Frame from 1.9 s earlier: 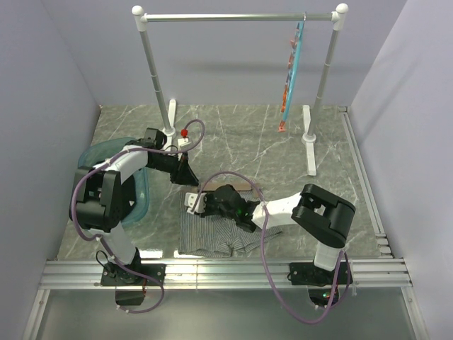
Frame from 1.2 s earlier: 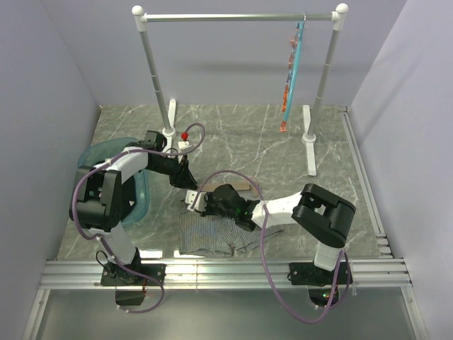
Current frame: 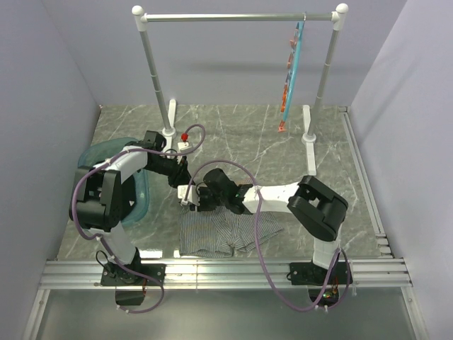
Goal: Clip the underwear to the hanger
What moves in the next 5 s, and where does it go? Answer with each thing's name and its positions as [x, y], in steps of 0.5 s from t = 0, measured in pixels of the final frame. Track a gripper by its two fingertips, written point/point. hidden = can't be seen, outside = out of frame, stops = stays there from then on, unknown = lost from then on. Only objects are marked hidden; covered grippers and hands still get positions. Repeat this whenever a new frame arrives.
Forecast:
robot's left gripper: [195, 186]/[196, 189] [195, 185]/[196, 188] [196, 185]/[196, 188] [196, 186]/[197, 189] [195, 183]/[197, 188] [192, 174]/[197, 182] [191, 183]/[195, 187] [193, 184]/[194, 186] [193, 184]/[194, 186] [195, 184]/[195, 184] [191, 176]/[196, 183]
robot's right gripper: [195, 206]/[195, 197] [195, 200]/[195, 200] [195, 200]/[195, 200] [196, 201]/[196, 201] [196, 200]/[196, 200] [197, 200]/[197, 200] [197, 200]/[197, 199] [197, 199]/[197, 199] [197, 199]/[197, 199] [198, 197]/[198, 196] [197, 195]/[197, 195]

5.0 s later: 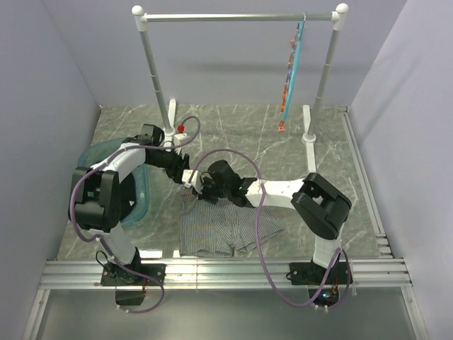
robot's left gripper: [191, 176]/[196, 183] [185, 176]/[193, 180] [190, 181]/[197, 181] [196, 183]/[198, 182] [197, 184]/[197, 184] [196, 181]/[196, 181] [195, 185]/[195, 186] [194, 185]/[196, 188] [190, 180]/[197, 187] [182, 172]/[193, 177] [176, 162]/[188, 164]
robot's right gripper: [197, 195]/[197, 195] [199, 195]/[199, 195] [199, 196]/[199, 195] [199, 196]/[199, 196] [199, 196]/[199, 196] [198, 195]/[198, 194] [199, 195]/[199, 195] [198, 195]/[198, 195] [196, 192]/[196, 192] [195, 189]/[196, 188] [196, 194]/[200, 186]

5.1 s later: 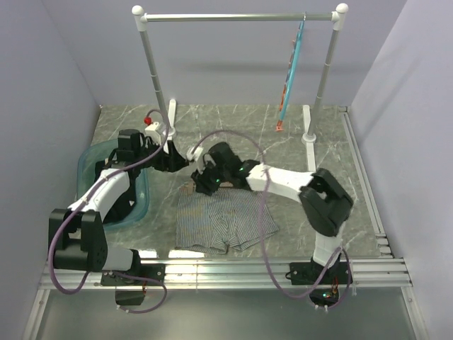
robot's left gripper: [176, 160]/[188, 163] [208, 165]/[215, 177] [232, 175]/[233, 188] [232, 181]/[232, 190] [234, 184]/[234, 185] [233, 182]/[233, 187] [238, 179]/[238, 186] [239, 182]/[238, 189] [240, 182]/[239, 187] [240, 182]/[238, 189] [234, 187]/[233, 192]
robot's right gripper: [197, 190]/[201, 182] [254, 169]/[260, 166] [264, 187]/[270, 187] [261, 192]/[265, 193] [259, 186]/[263, 187] [260, 183]/[264, 184] stops

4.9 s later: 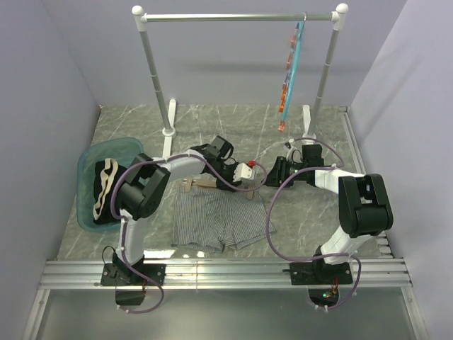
robot's left gripper: [236, 186]/[235, 191] [234, 184]/[234, 189] [234, 178]/[235, 184] [233, 178]/[234, 183] [225, 168]/[229, 184] [236, 164]/[237, 178] [240, 170]/[241, 182] [243, 178]/[243, 183] [243, 179]/[243, 182] [243, 175]/[243, 182] [243, 174]/[243, 181]
robot's right gripper: [262, 182]/[266, 183] [259, 175]/[263, 177] [255, 176]/[258, 178] [253, 176]/[253, 176] [249, 178]/[249, 178] stops

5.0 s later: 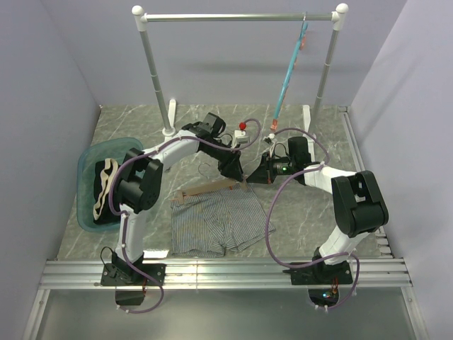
wooden clip hanger: [210, 186] [210, 186] [208, 184] [206, 180] [206, 180] [206, 180] [206, 181] [206, 181] [205, 180] stops
robot's left gripper: [243, 174]/[243, 181] [242, 178]/[243, 180] [238, 170]/[238, 172] [237, 166]/[237, 168] [237, 166]/[237, 168] [236, 164]/[237, 166] [235, 168]/[236, 170] [235, 168]/[235, 171] [234, 166]/[234, 169] [233, 170]/[232, 174] [234, 173]/[233, 177]

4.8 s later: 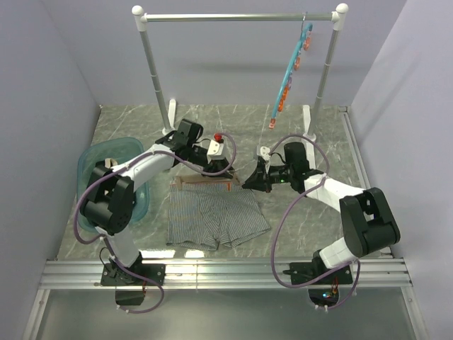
robot's left gripper: [234, 172]/[232, 177] [234, 174]/[233, 179] [236, 177]/[235, 182] [236, 183]/[234, 187] [236, 182]/[234, 186] [232, 174]/[231, 179] [236, 174]/[234, 179] [235, 176]/[234, 181] [236, 174]/[235, 179] [236, 176]/[234, 181] [234, 180]/[233, 185]

